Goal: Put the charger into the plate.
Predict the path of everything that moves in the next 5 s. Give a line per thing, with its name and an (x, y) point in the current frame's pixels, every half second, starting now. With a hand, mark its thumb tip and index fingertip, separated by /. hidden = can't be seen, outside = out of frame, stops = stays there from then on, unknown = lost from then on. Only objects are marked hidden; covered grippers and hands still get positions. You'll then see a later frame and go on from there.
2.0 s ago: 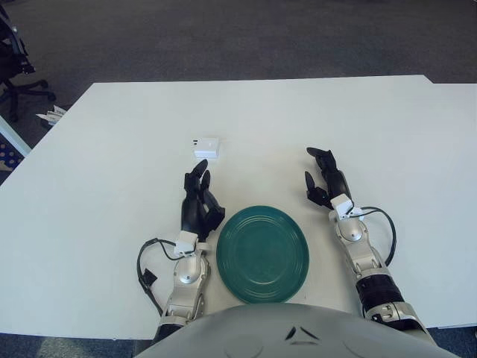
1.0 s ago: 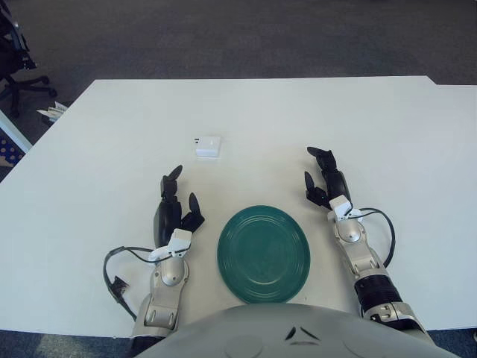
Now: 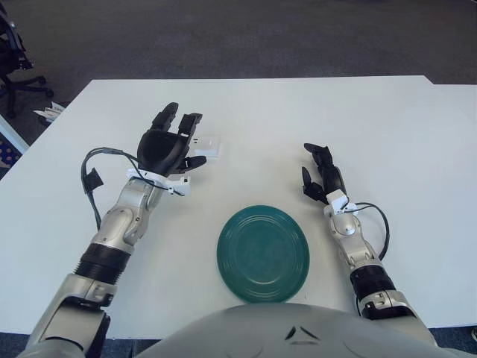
white charger: (206, 148) (208, 147) (209, 146) (210, 145) (210, 144) (211, 142) stops
left robot hand: (206, 159)/(201, 115) (207, 162)/(206, 122) (207, 165)/(210, 129) (208, 167)/(214, 135) (209, 165)/(214, 132) (210, 164)/(214, 130) (211, 162)/(215, 128) (216, 159)/(216, 126) (220, 154)/(219, 120) (221, 150)/(218, 115) (221, 152)/(216, 119)

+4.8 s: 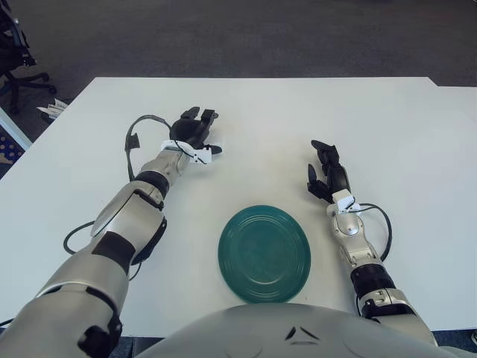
left robot hand: (222, 150)/(218, 115) (219, 155)/(214, 126) (218, 156)/(213, 127) (218, 154)/(213, 126) (219, 154)/(212, 128) (219, 154)/(211, 131) (220, 154)/(211, 132) (221, 155)/(213, 133) (222, 159)/(215, 135) stops
right robot hand: (309, 164)/(312, 141) (311, 163)/(312, 140) (312, 162)/(314, 140) (314, 161)/(316, 140) (315, 161)/(319, 139) (317, 160)/(320, 138) (317, 160)/(321, 137) (318, 160)/(322, 137) (319, 160)/(323, 137) (323, 160)/(327, 137) (327, 161)/(329, 138)

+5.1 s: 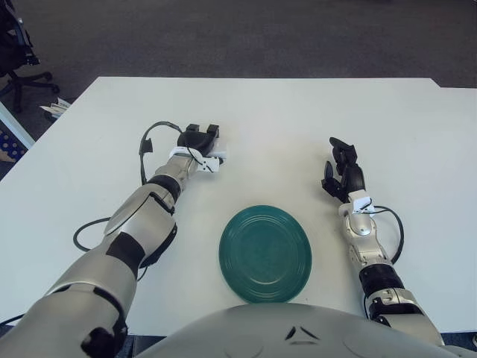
white charger: (215, 148) (215, 145) (213, 145) (212, 145) (218, 129) (219, 104) (230, 119) (248, 173) (261, 228) (263, 252) (257, 258)
left robot hand: (223, 160)/(218, 136) (215, 160)/(218, 133) (212, 159)/(218, 133) (211, 158)/(218, 133) (216, 143)/(224, 115) (215, 120)/(227, 89) (224, 135)/(242, 105) (236, 184)/(265, 161) (244, 231)/(284, 221) (243, 251)/(288, 250) (238, 254)/(282, 258)
right robot hand: (328, 161)/(329, 138) (334, 162)/(335, 140) stops

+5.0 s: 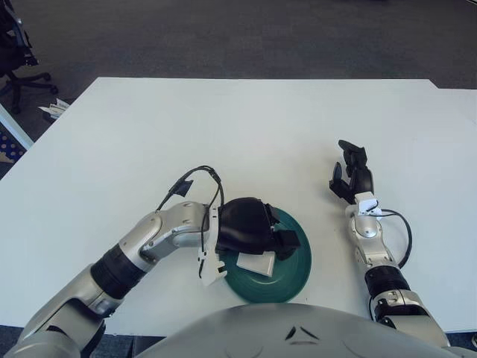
white charger: (257, 258) (252, 260) (258, 257) (283, 268) (279, 263) (279, 263) stops
green plate: (264, 254) (264, 254) (266, 255) (268, 256) (268, 256) (268, 256) (268, 256) (271, 257) (277, 258) stops
left robot hand: (238, 254)/(282, 258) (233, 257)/(275, 260) (240, 257)/(280, 258) (268, 277)/(307, 248) (267, 278)/(315, 236) (270, 240)/(308, 201) (259, 202)/(279, 164) (230, 175)/(227, 146) (214, 165)/(205, 152) (214, 163)/(206, 151) (214, 160)/(207, 149)

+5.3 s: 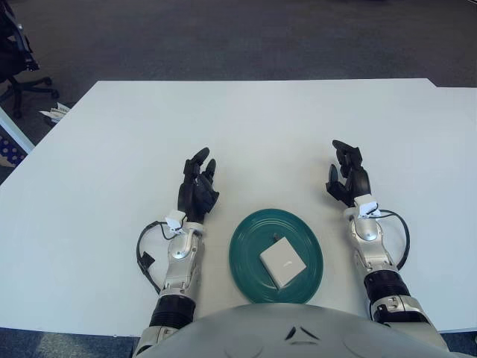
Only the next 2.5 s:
left robot hand: (214, 159)/(208, 148) (217, 159)/(211, 148) (219, 159)/(215, 148) (219, 156)/(215, 145) (219, 152)/(215, 141) (218, 150)/(215, 139)
right robot hand: (332, 164)/(332, 141) (329, 160)/(330, 144) (326, 156)/(327, 148) stops

